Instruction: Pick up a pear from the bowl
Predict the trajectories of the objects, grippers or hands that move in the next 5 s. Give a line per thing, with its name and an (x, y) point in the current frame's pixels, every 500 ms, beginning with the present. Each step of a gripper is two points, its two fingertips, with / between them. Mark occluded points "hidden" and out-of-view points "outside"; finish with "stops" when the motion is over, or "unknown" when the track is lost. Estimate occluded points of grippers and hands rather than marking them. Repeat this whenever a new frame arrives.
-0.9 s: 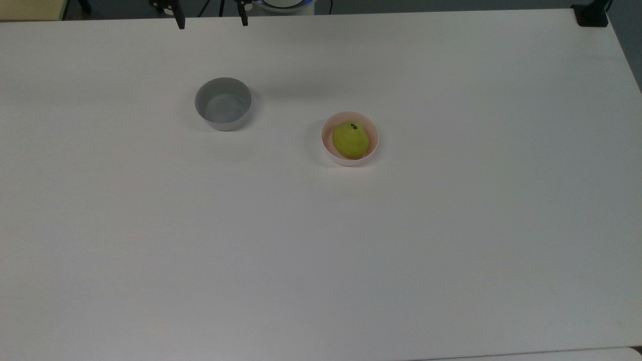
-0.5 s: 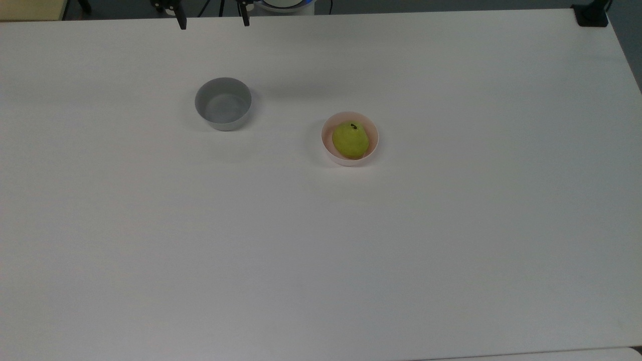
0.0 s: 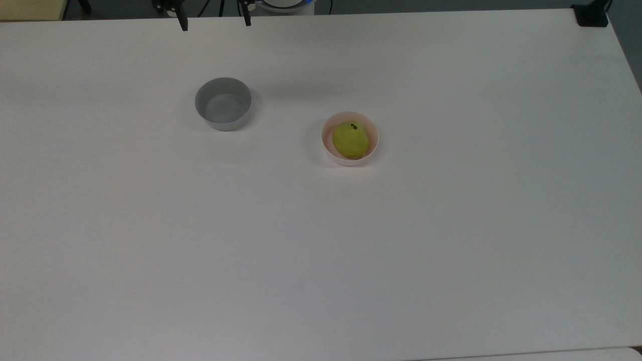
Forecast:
green pear: (350, 140) (350, 140) (350, 140) (350, 140) (350, 140) (351, 140) (354, 140) (347, 133) (327, 105) (300, 70) (239, 48)
gripper: (188, 27)/(246, 24) (224, 46)/(277, 31) (293, 70)/(342, 55) (321, 114)/(365, 101) (332, 136)/(374, 122) (337, 146)/(378, 131) (346, 151)/(372, 142) (341, 149)/(368, 140) (316, 113)/(347, 105) (283, 72)/(317, 65) (219, 44)/(255, 39)

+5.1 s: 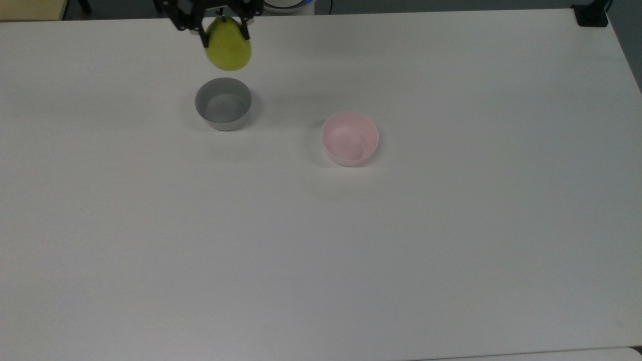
green pear: (228, 44) (152, 63) (123, 117) (132, 147) (140, 158) stops
gripper: (206, 44)/(243, 38) (132, 61)/(169, 55) (103, 118)/(136, 115) (114, 146)/(143, 142) (124, 158)/(152, 154) (112, 155)/(157, 150) (108, 120)/(156, 116) (123, 69)/(174, 66) (172, 29)/(225, 28) (203, 25)/(258, 24) (204, 34)/(261, 33)

